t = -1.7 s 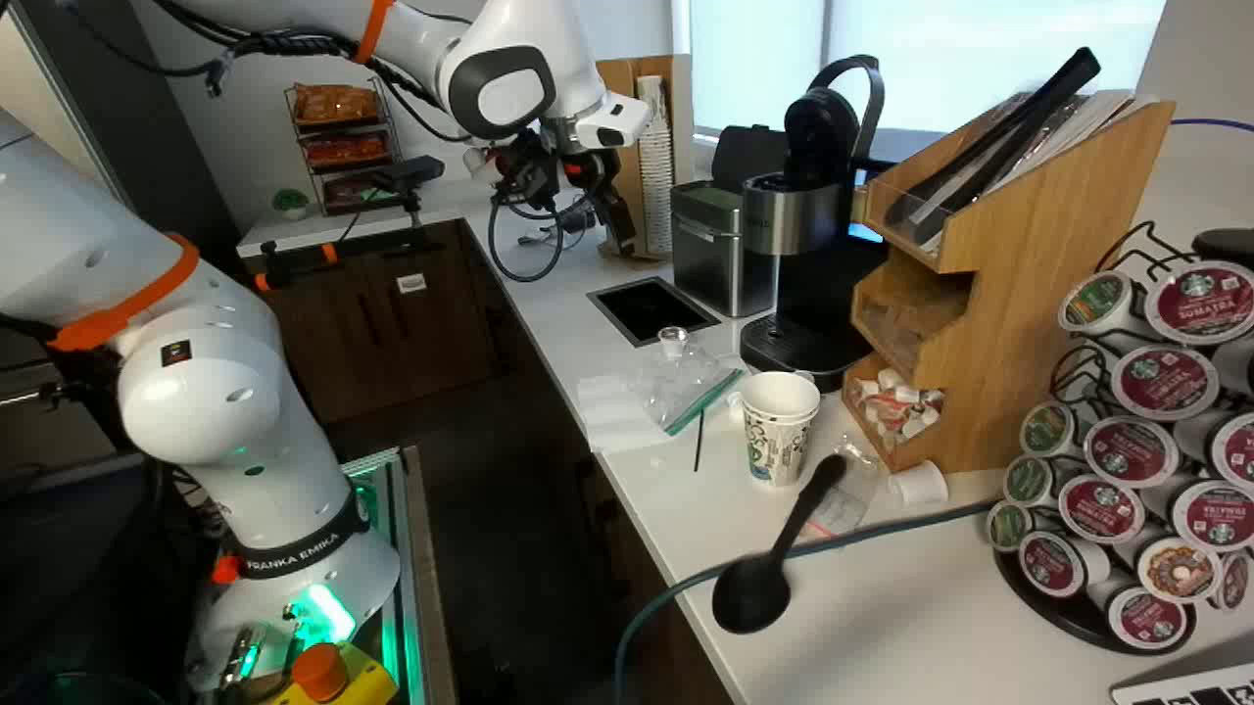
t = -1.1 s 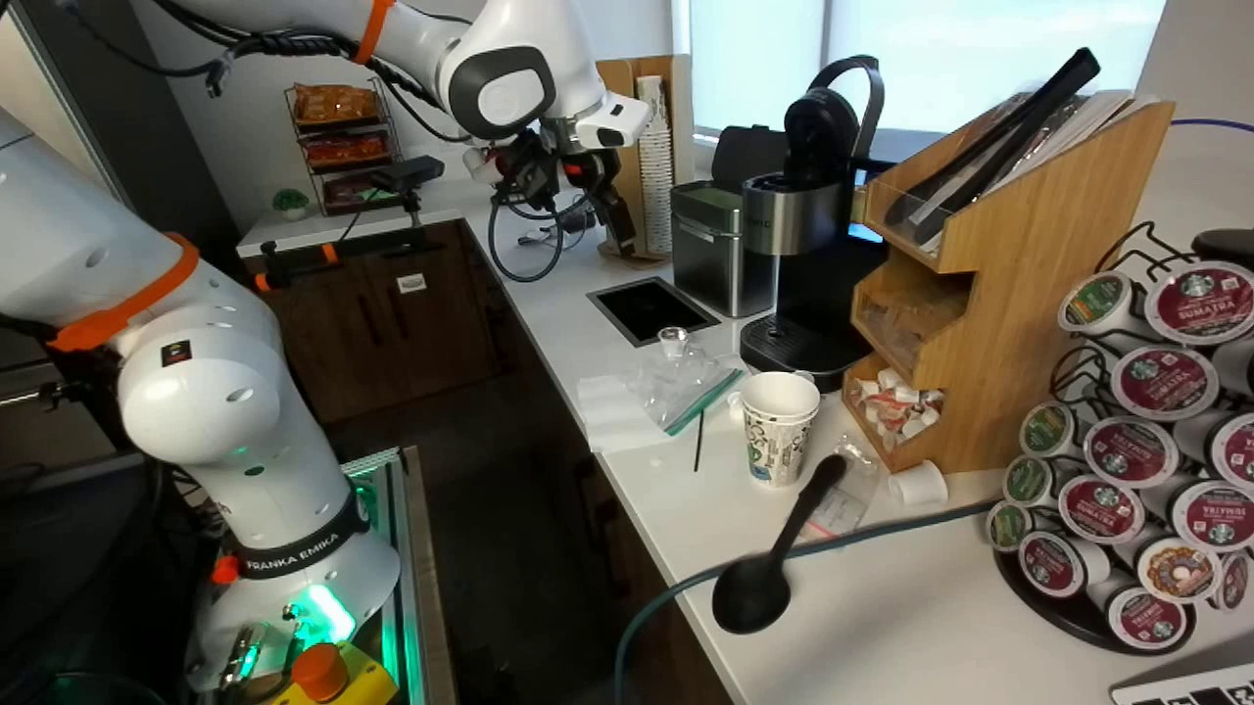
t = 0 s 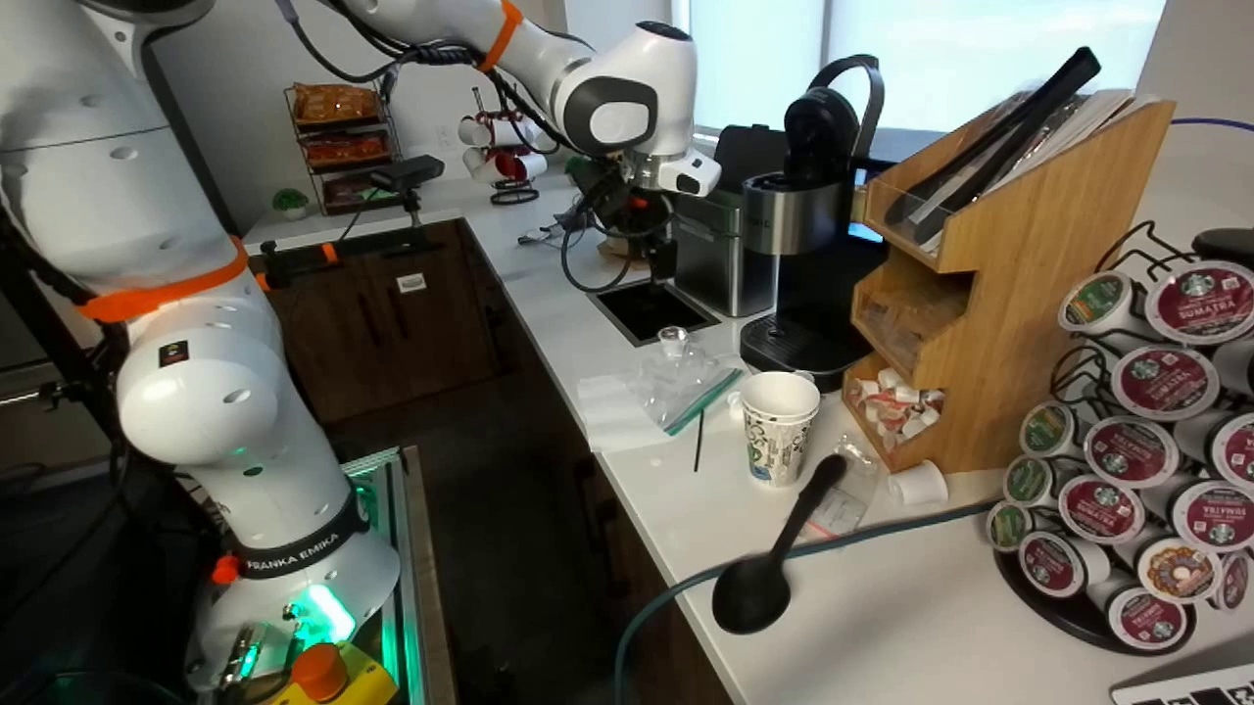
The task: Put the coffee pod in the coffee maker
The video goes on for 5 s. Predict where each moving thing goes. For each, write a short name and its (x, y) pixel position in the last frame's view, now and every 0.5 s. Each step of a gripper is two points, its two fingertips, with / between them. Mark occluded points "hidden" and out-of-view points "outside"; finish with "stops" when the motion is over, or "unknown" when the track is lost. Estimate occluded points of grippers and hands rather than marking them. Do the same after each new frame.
gripper: (657, 293)/(636, 263) (658, 296)/(637, 266) (672, 327)/(651, 301) (677, 325)/(652, 305) (680, 334)/(656, 314) (681, 337)/(656, 319) (658, 313)/(627, 301) (652, 299)/(630, 287) (665, 308)/(652, 289) (671, 312)/(661, 292) (667, 331)/(663, 307)

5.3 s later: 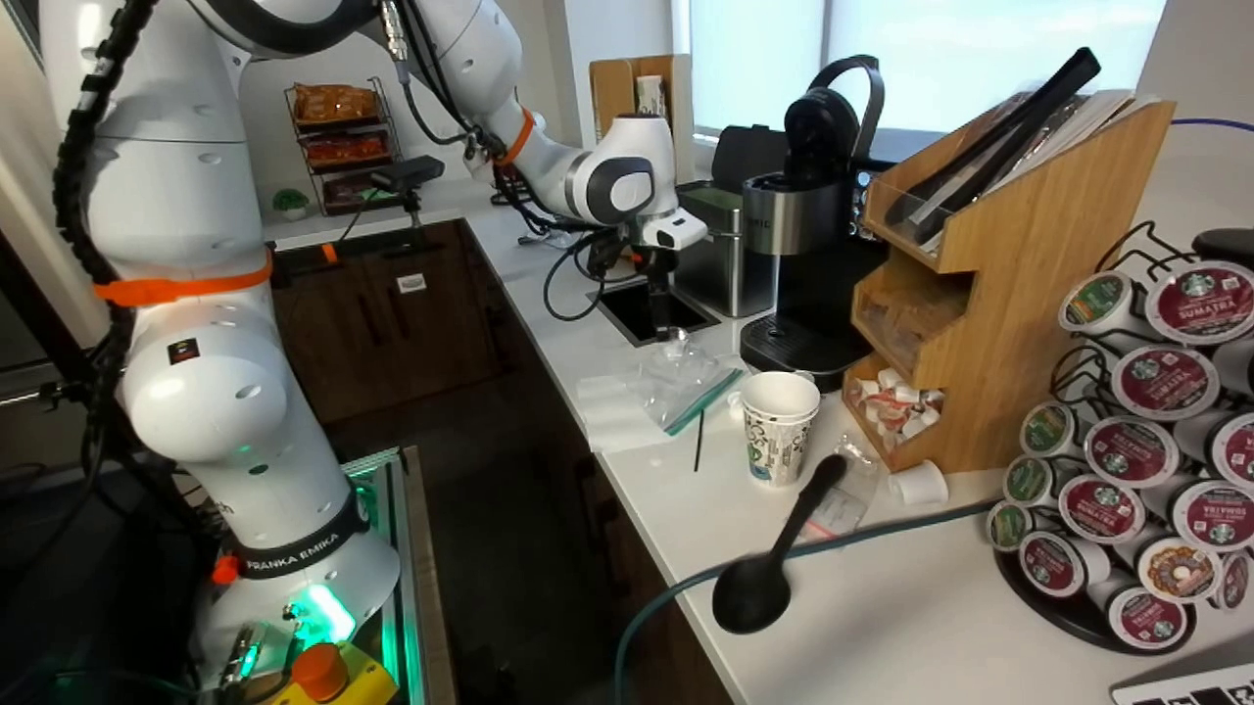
white coffee pod: (672, 343) (672, 343) (670, 343) (668, 343) (668, 340) (666, 309) (657, 222) (661, 159) (667, 100) (672, 35) (703, 23)
gripper: (665, 341)/(663, 316) (675, 351)/(674, 326) (681, 350)/(678, 326) (678, 348)/(673, 325) (676, 349)/(673, 334) (678, 323)/(673, 311) (668, 225)/(661, 215) (655, 182)/(648, 171) (671, 80)/(668, 66) (670, 4)/outside (706, 0)/outside

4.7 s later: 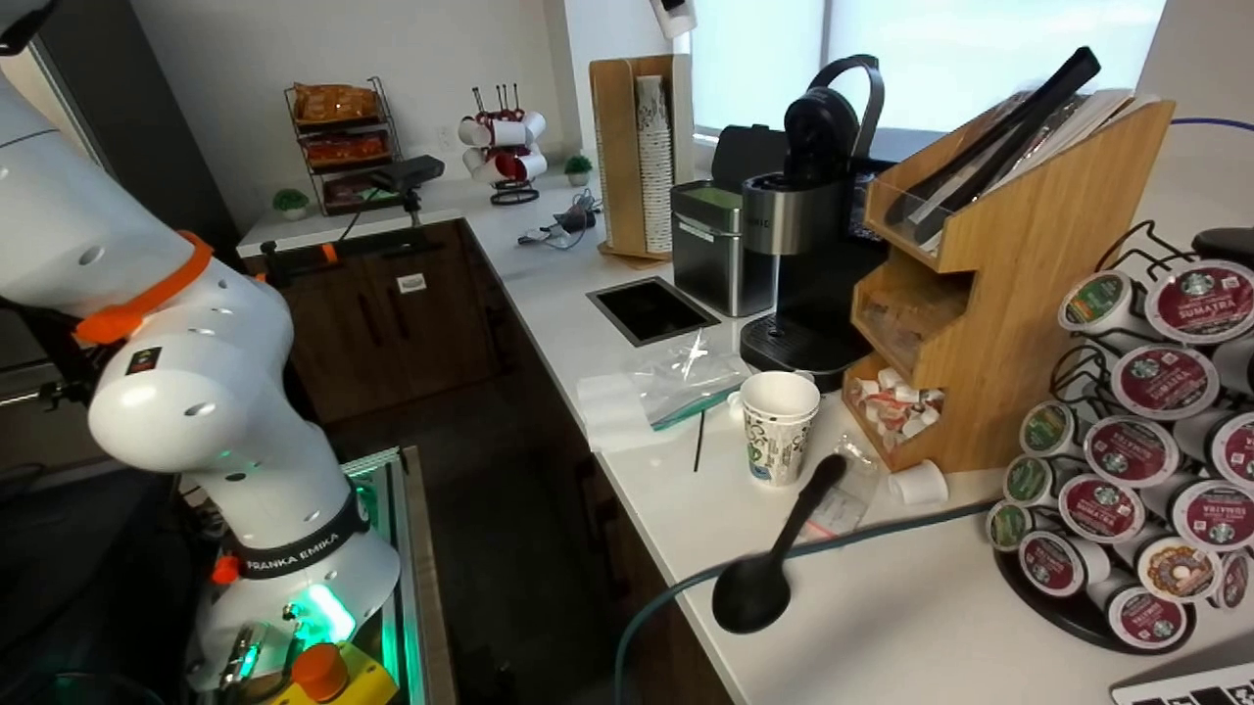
white coffee pod: (674, 14) (718, 28) (762, 43) (760, 62) (758, 84) (763, 90) (778, 116) (775, 129) (760, 129) (747, 137) (760, 138)
gripper: (679, 6)/outside outside (771, 44)/(773, 36) (775, 43)/(777, 34) (770, 86)/(768, 78) (770, 86)/(767, 79) (796, 127)/(784, 124) (811, 120)/(795, 118) (774, 126)/(761, 121) (752, 139)/(747, 131) (770, 137)/(764, 129)

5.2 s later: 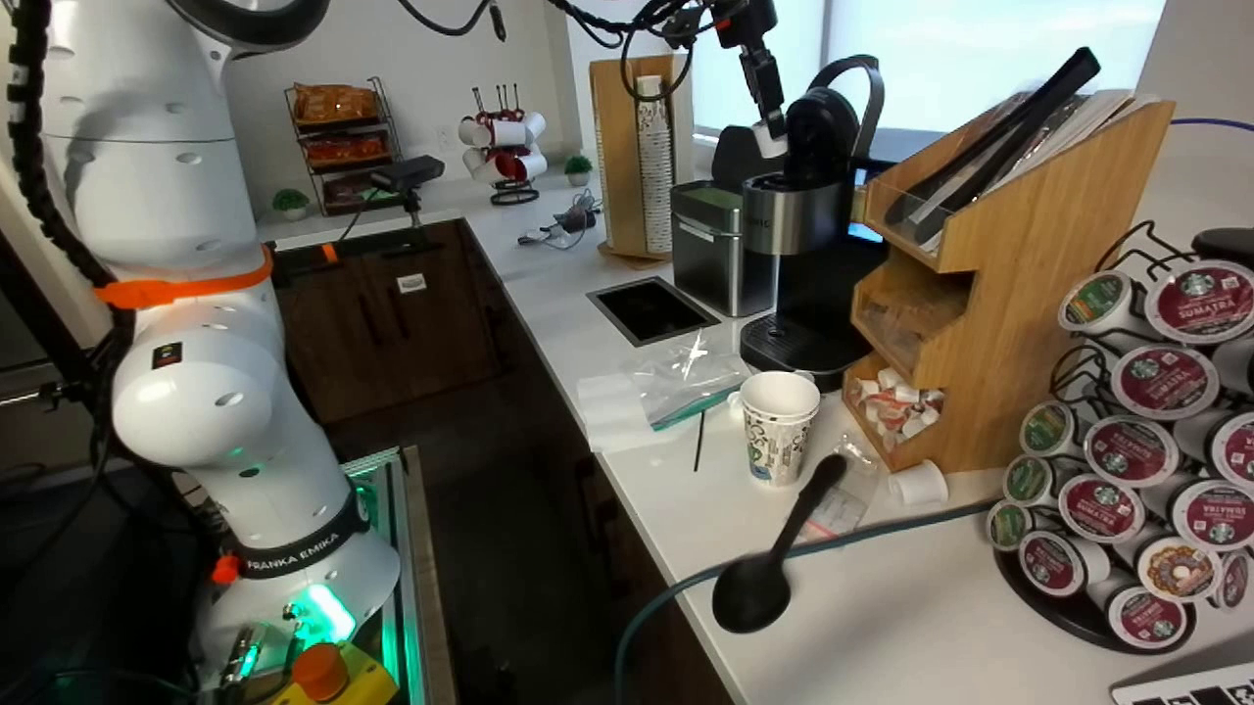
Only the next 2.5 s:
white coffee pod: (770, 137) (783, 151) (774, 159) (770, 160) (780, 163) (783, 188)
gripper: (781, 136)/(775, 129) (797, 153)/(788, 144) (788, 162)/(779, 152) stops

